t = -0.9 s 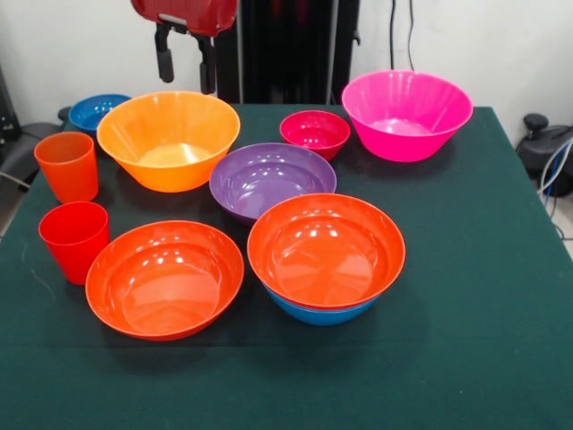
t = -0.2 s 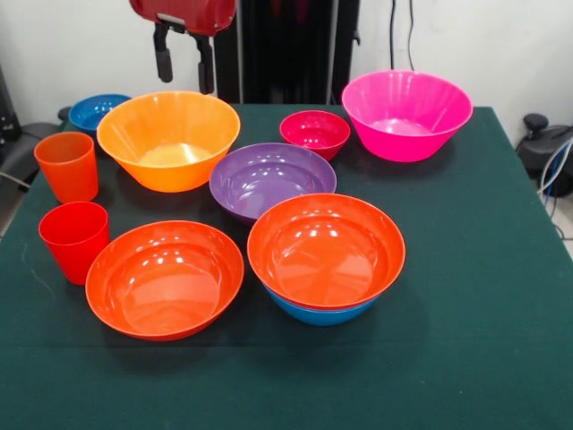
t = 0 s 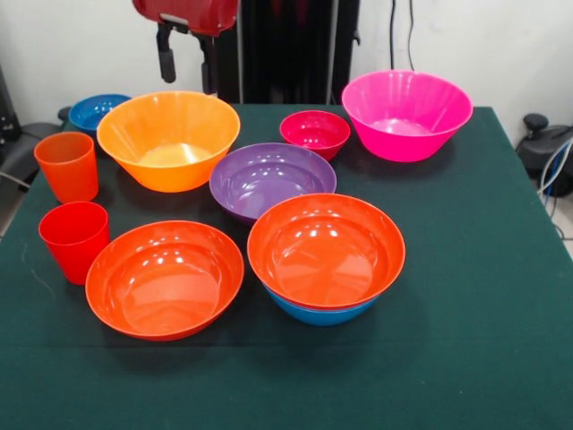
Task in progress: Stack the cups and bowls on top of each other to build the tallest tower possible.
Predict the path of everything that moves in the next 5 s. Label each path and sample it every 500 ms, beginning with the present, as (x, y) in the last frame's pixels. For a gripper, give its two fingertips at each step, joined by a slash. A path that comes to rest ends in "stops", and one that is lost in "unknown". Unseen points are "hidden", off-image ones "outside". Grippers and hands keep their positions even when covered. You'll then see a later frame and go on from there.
gripper: (208, 92)/(178, 83) (238, 94)/(206, 86) (282, 96)/(248, 89) (335, 93)/(300, 86) (376, 98)/(342, 90) (391, 110)/(360, 100) (398, 111)/(371, 98) (417, 111)/(398, 94) (422, 125)/(405, 108) (423, 143)/(408, 127) (426, 149)/(411, 133)

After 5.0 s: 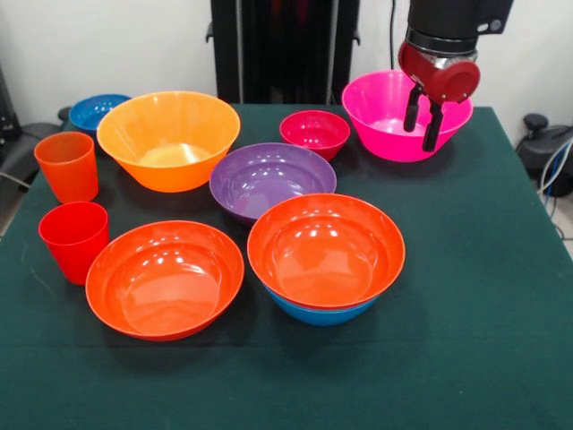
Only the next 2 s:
gripper: (426, 149)/(411, 133) (427, 147)/(414, 132) (433, 146)/(421, 130) (444, 148)/(431, 132) (443, 145)/(431, 130)

